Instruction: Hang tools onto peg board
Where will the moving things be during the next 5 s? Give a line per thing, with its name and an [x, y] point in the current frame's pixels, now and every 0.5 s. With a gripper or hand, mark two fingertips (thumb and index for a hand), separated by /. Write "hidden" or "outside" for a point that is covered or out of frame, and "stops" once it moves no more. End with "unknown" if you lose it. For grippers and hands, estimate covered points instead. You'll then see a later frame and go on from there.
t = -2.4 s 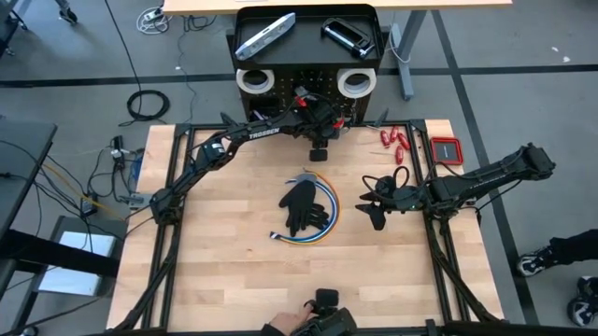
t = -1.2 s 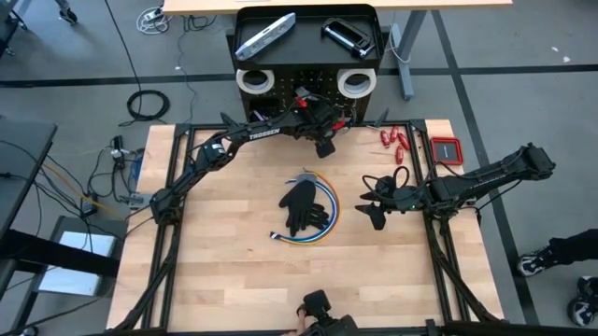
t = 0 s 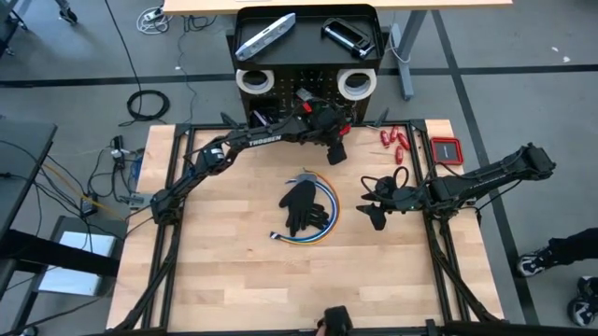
human hand: [324, 333]/[324, 322] [326, 329]/[327, 309] [329, 329]/[330, 309] [331, 332]/[330, 313] [331, 333]/[329, 317] [333, 334]/[331, 325] outside outside outside outside outside
robot's left gripper: [336, 132]/[341, 145] [341, 115]/[346, 125] [341, 105]/[347, 115] [342, 110]/[349, 119] [341, 112]/[348, 121] [341, 116]/[350, 124] [342, 128]/[350, 136] [347, 143]/[354, 154] [301, 143]/[308, 155] [279, 161]/[285, 172] [280, 162]/[286, 173]
robot's right gripper: [357, 208]/[362, 198] [357, 208]/[362, 198] [357, 208]/[362, 198] [357, 208]/[362, 198] [357, 209]/[362, 199] [358, 212]/[362, 201] [358, 212]/[362, 202] [358, 201]/[364, 191] [343, 158]/[351, 149] [335, 125]/[344, 117] [341, 121]/[350, 113]

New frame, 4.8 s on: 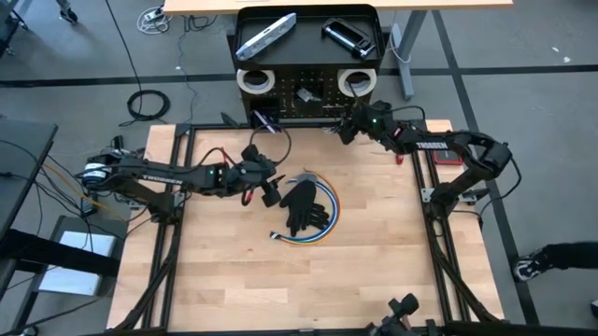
black cable bundle: [340, 124] [338, 125] [335, 126] [331, 130] [327, 135] [322, 140] [324, 140] stops
robot's right gripper: [342, 117]/[352, 110] [340, 123]/[348, 116] [342, 116]/[352, 109] [342, 118]/[352, 112] [334, 123]/[344, 116] [337, 117]/[348, 111] [336, 139]/[343, 135] [330, 135]/[338, 132] [325, 137]/[333, 134] [323, 140]/[323, 140] [344, 121]/[345, 121]

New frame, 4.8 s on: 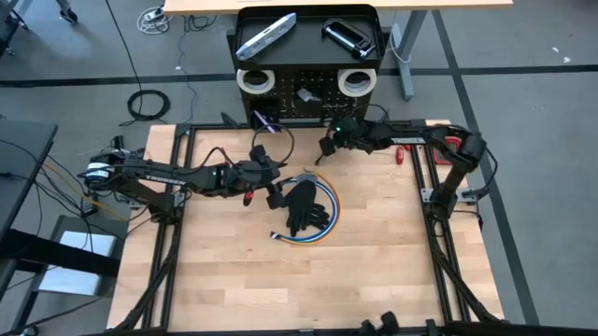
black cable bundle: [326, 143] [329, 127] [327, 120] [325, 119] [325, 118] [326, 117] [327, 116] [330, 122] [331, 125] [331, 122] [330, 119]
robot's right gripper: [334, 138]/[334, 138] [345, 112]/[346, 112] [344, 114]/[345, 114] [342, 118]/[343, 118] [344, 120]/[345, 121] [341, 119]/[341, 119] [340, 117]/[342, 118] [341, 119]/[350, 122] [345, 121]/[354, 122] [339, 122]/[340, 122] [338, 119]/[339, 119]

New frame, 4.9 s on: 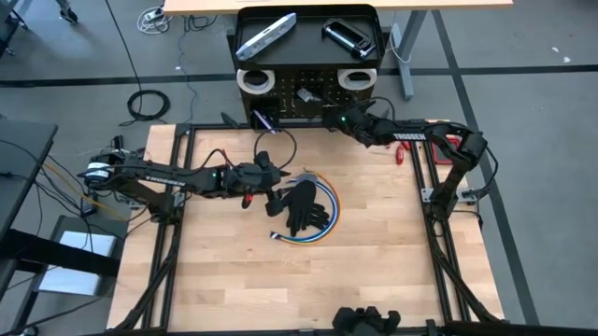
robot's right gripper: [338, 118]/[338, 119] [340, 120]/[343, 121] [339, 118]/[344, 119] [341, 118]/[342, 118] [344, 120]/[344, 120] [347, 124]/[348, 124] [345, 118]/[345, 118] [344, 116]/[345, 116] [342, 117]/[348, 118] [339, 121]/[346, 120] [337, 134]/[337, 133]

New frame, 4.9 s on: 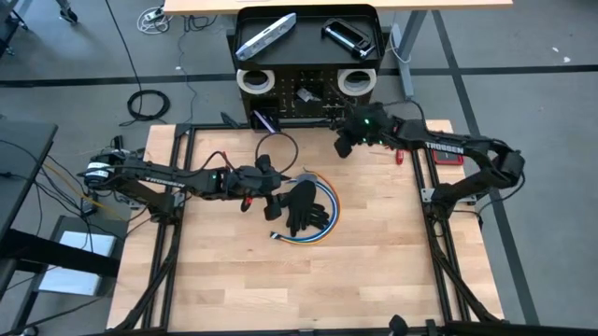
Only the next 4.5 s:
robot's left gripper: [291, 178]/[294, 191] [296, 168]/[300, 180] [296, 163]/[301, 175] [296, 163]/[301, 175] [296, 163]/[301, 175] [296, 163]/[301, 175] [301, 166]/[305, 178] [301, 176]/[304, 187] stops
robot's right gripper: [337, 132]/[339, 130] [340, 126]/[340, 126] [338, 126]/[339, 126] [338, 108]/[338, 108] [339, 107]/[339, 107] [348, 122]/[349, 122] [380, 147]/[387, 147] [377, 147]/[382, 151] [382, 147]/[384, 150] [386, 148]/[388, 150]

